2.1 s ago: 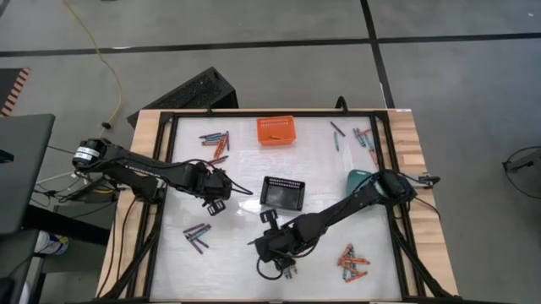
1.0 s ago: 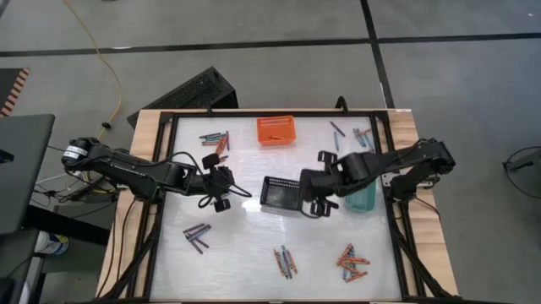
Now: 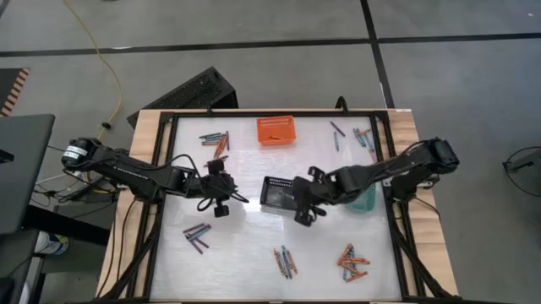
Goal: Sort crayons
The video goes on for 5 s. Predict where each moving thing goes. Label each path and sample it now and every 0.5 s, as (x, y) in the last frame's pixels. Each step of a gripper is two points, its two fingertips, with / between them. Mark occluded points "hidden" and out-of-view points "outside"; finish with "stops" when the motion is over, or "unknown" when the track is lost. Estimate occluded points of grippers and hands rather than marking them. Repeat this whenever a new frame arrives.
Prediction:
robot's left gripper: (238, 187)/(238, 190) (227, 186)/(227, 188) (220, 192)/(221, 196) (222, 193)/(223, 199) (224, 196)/(225, 201) (231, 198)/(231, 198) (259, 186)/(259, 186) (277, 189)/(277, 189) (278, 193)/(278, 193) stops
robot's right gripper: (294, 198)/(294, 198) (286, 196)/(286, 196) (286, 196)/(287, 193) (286, 199)/(287, 194) (285, 199)/(286, 193) (285, 199)/(286, 194) (286, 196)/(287, 189) (288, 193)/(290, 186) (282, 198)/(283, 190) (277, 197)/(277, 190) (276, 195)/(276, 191)

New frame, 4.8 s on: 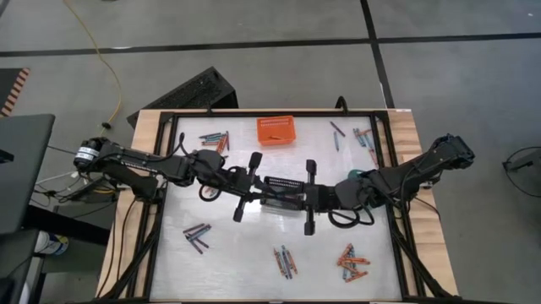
robot's left gripper: (279, 196)/(279, 196) (279, 197)/(279, 197) (279, 197)/(279, 197) (272, 188)/(270, 198) (239, 177)/(239, 187) (218, 160)/(220, 168) (212, 159)/(213, 167) (209, 167)/(211, 175) (206, 170)/(207, 177) (207, 174)/(208, 179) (210, 173)/(211, 174)
robot's right gripper: (277, 195)/(277, 194) (276, 196)/(277, 190) (277, 192)/(277, 192) (290, 188)/(290, 188) (337, 178)/(337, 178) (350, 181)/(350, 181) (355, 186)/(355, 186) (357, 190)/(360, 189) (350, 189)/(354, 186) stops

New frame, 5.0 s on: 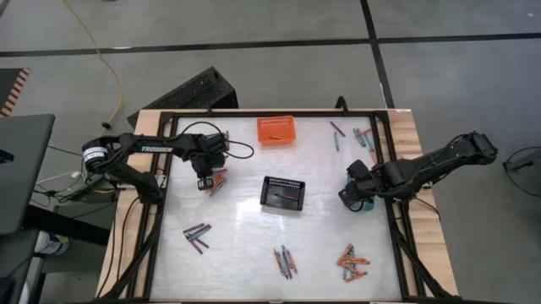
purple crayon: (216, 172) (228, 170) (242, 171) (272, 189) (278, 193) (281, 196) (282, 198) stops
orange crayon: (353, 259) (353, 259) (353, 259) (353, 259) (353, 259) (353, 259) (353, 259) (353, 259) (351, 258) (349, 251) (348, 249)
robot's left gripper: (210, 173)/(211, 174) (215, 171)/(215, 171) (237, 172)/(237, 172) (263, 187)/(263, 187) (265, 189)/(265, 189) (268, 190)/(268, 191) (273, 193)/(272, 195) (275, 192)/(273, 198) stops
robot's right gripper: (348, 187)/(352, 183) (347, 187)/(352, 183) (347, 187)/(351, 183) (341, 193)/(345, 189) (338, 226)/(339, 220) (340, 245)/(341, 239) (352, 262)/(352, 256) (362, 271)/(362, 265) (365, 267)/(366, 262) (361, 263)/(361, 258) (361, 262)/(362, 254)

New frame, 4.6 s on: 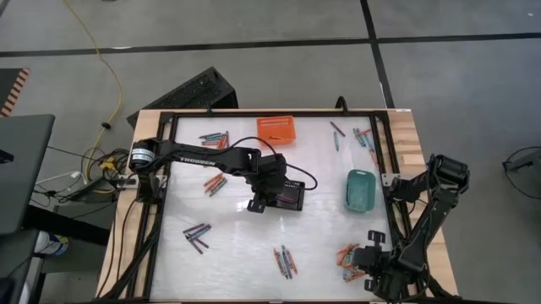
orange crayon: (353, 260) (353, 260) (353, 260) (353, 260) (353, 260) (350, 258) (347, 255) (319, 203) (293, 158) (282, 140) (280, 134)
robot's left gripper: (275, 194)/(273, 200) (274, 194)/(272, 200) (274, 194)/(272, 200) (274, 194)/(272, 200) (273, 194)/(271, 200) (273, 193)/(271, 199) (268, 185)/(266, 192) (249, 174)/(248, 181) (225, 182)/(225, 189) (208, 187)/(210, 193) (204, 204)/(205, 210)
robot's right gripper: (361, 263)/(361, 257) (362, 261)/(362, 253) (362, 262)/(361, 255) (362, 262)/(360, 255) (361, 261)/(361, 260) (361, 263)/(361, 263) (354, 257)/(354, 257) (318, 202)/(318, 201) (290, 156)/(290, 156) (277, 138)/(277, 138) (276, 132)/(276, 132)

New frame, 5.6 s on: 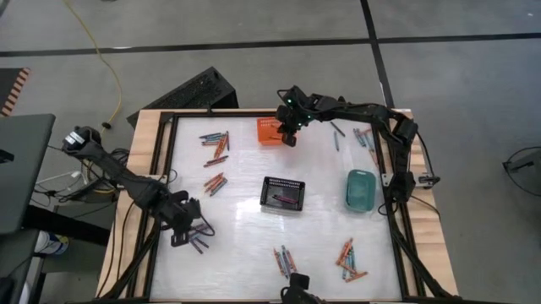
purple crayon: (194, 244) (194, 244) hidden hidden hidden hidden hidden (231, 228) (267, 200) (282, 198) (285, 199)
purple crayon: (194, 228) (194, 228) (194, 228) (194, 228) (194, 228) (189, 220) (184, 212) (178, 204) (175, 196) stops
purple crayon: (199, 231) (199, 231) (199, 231) (199, 231) (199, 231) (193, 222) (188, 213) (182, 205) (179, 198) stops
blue crayon: (200, 233) (200, 233) (200, 233) (200, 233) (200, 233) (197, 225) (193, 217) (188, 210) (186, 206) stops
robot's left gripper: (193, 223)/(193, 230) (195, 236)/(194, 243) (195, 248)/(192, 255) (198, 245)/(195, 251) (197, 251)/(196, 253) (197, 262)/(197, 262) (200, 259)/(200, 259) (238, 217)/(238, 217) (270, 195)/(270, 195) (280, 194)/(280, 195) (282, 193)/(282, 194)
robot's right gripper: (278, 130)/(278, 129) (277, 133)/(278, 129) (278, 136)/(279, 133) (278, 140)/(278, 136) (279, 141)/(279, 137) (283, 144)/(283, 140) (286, 141)/(287, 138) (306, 176)/(306, 171) (326, 223)/(326, 218) (343, 256)/(343, 250) (353, 260)/(357, 256)

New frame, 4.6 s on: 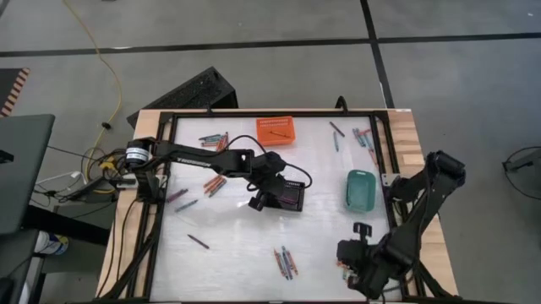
teal crayon: hidden hidden hidden (353, 260) (353, 260) hidden hidden hidden (349, 258) (351, 257) (353, 247)
robot's right gripper: (344, 258)/(344, 252) (356, 263)/(359, 259) (357, 264)/(361, 260) (355, 262)/(362, 257) (355, 261)/(361, 256) (357, 258)/(363, 253) (352, 257)/(358, 252) (352, 257)/(358, 252) (358, 254)/(359, 253) (364, 243)/(364, 243) (357, 233)/(357, 233)

